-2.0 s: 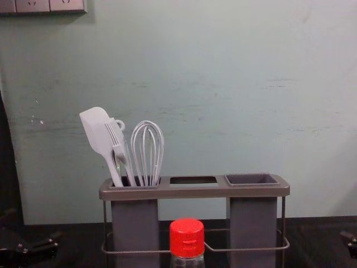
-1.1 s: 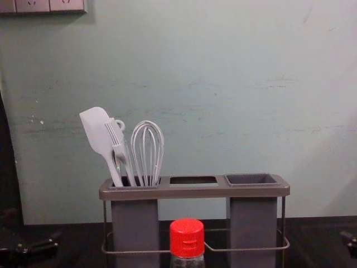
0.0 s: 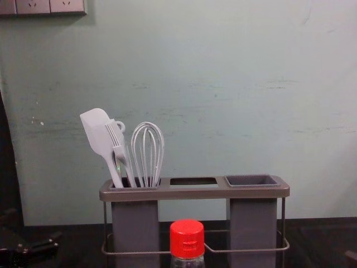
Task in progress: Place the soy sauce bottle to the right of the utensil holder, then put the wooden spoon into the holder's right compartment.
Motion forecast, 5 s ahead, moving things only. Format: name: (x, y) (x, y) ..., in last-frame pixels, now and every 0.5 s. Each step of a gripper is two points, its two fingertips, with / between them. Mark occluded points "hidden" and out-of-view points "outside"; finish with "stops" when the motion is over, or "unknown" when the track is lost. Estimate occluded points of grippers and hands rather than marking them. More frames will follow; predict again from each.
soy sauce bottle with red cap: (187, 252) (187, 252) (187, 252) (187, 252) (187, 252) (213, 247) (278, 237) (341, 232) (342, 228) (325, 224) (315, 224)
right gripper: (347, 257)/(356, 237) (276, 267)/(325, 234) (181, 267)/(238, 237) (157, 254)/(210, 227) (160, 244)/(198, 224) (188, 228)/(218, 213) (255, 200)/(287, 188) (321, 185)/(351, 175) (324, 180)/(349, 173) (309, 175)/(334, 170) (301, 174)/(326, 171)

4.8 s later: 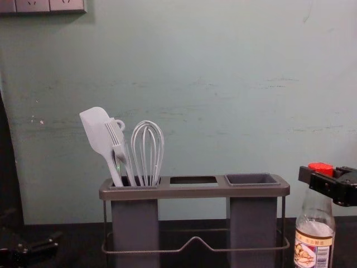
right gripper: (302, 174)/(327, 170) (300, 175)/(325, 171) (298, 161)/(330, 154) (296, 147)/(335, 137) (276, 167)/(320, 155) (229, 239)/(275, 223) (210, 267)/(257, 250) (209, 267)/(256, 251) outside outside outside

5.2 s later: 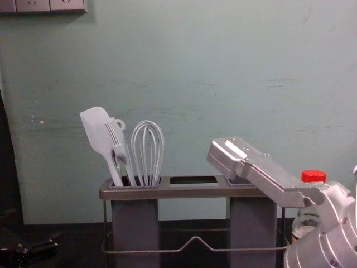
wooden spoon: hidden hidden hidden hidden hidden (276, 247) (301, 216) (322, 191) (329, 186) (325, 181) (292, 126)
right gripper: outside outside outside outside outside (228, 237)/(264, 221) (249, 192)/(288, 179) (270, 159)/(313, 147) (279, 153)/(325, 141) (275, 147)/(320, 135) (243, 83)/(283, 75)

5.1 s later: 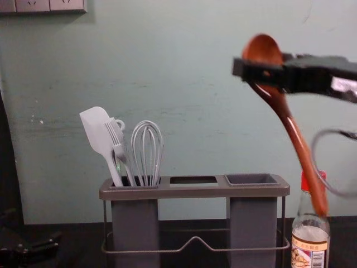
wooden spoon: (284, 113) (249, 86) (230, 86) (228, 99) (234, 119) (240, 139) (242, 157) (241, 172) (237, 182) stops
right gripper: (235, 67)/(274, 60) (207, 45)/(243, 39) (191, 47)/(226, 40) (195, 58)/(229, 53) (204, 77)/(240, 73) (213, 96)/(249, 94) (216, 113)/(252, 110) (216, 115)/(254, 111) (221, 86)/(261, 81) (238, 28)/(279, 23) (290, 8)/(329, 2)

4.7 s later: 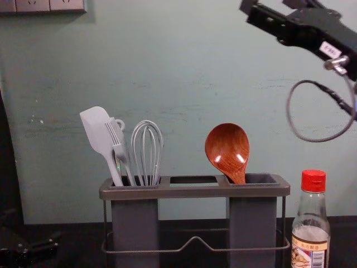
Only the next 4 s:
right gripper: (245, 4)/(287, 0) (320, 11)/(356, 3) (346, 88)/(356, 82) (332, 153)/(356, 147) (319, 188)/(356, 182) stops

